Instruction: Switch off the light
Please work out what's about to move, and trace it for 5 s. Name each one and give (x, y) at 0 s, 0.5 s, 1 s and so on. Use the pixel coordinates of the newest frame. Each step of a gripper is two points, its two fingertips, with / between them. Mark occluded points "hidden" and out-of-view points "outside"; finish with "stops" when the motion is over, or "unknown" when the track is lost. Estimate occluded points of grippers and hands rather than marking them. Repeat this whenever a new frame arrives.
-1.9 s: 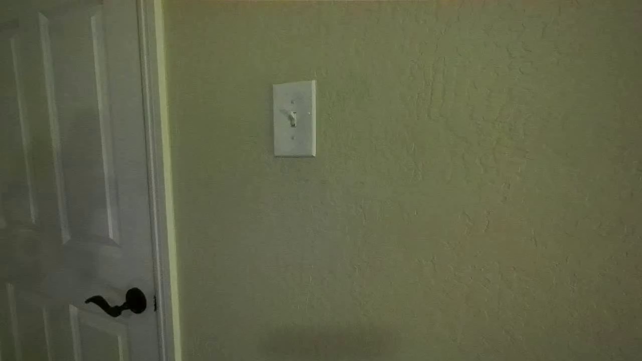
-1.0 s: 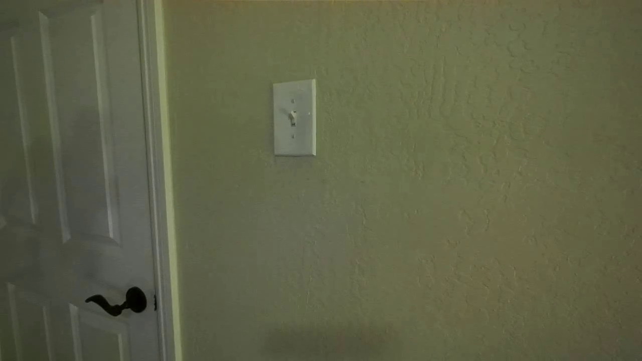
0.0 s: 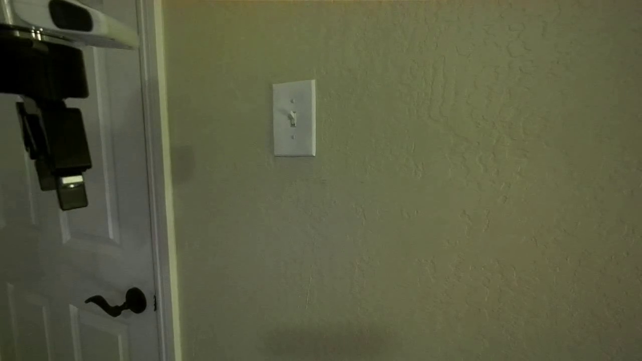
gripper: (75, 208)/(54, 191) (85, 206)/(63, 190) (162, 199)/(133, 189) (225, 180)/(197, 171) (262, 137)/(240, 135) (267, 112)/(260, 112) (278, 107)/(275, 107) (296, 108)/(294, 108) (312, 128)/(309, 129) (313, 120)/(310, 121) (300, 107)/(298, 107)

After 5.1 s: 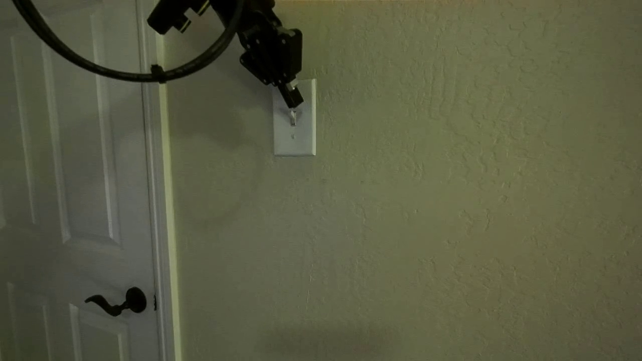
gripper: (298, 104)/(296, 105) (281, 101)/(279, 101) (279, 104)/(277, 104) (282, 114)/(280, 114) (291, 124)/(289, 124) (291, 123)/(289, 123) (289, 114)/(287, 114) (284, 96)/(282, 96) (283, 98)/(281, 98) (291, 109)/(289, 109) (294, 121)/(292, 121)

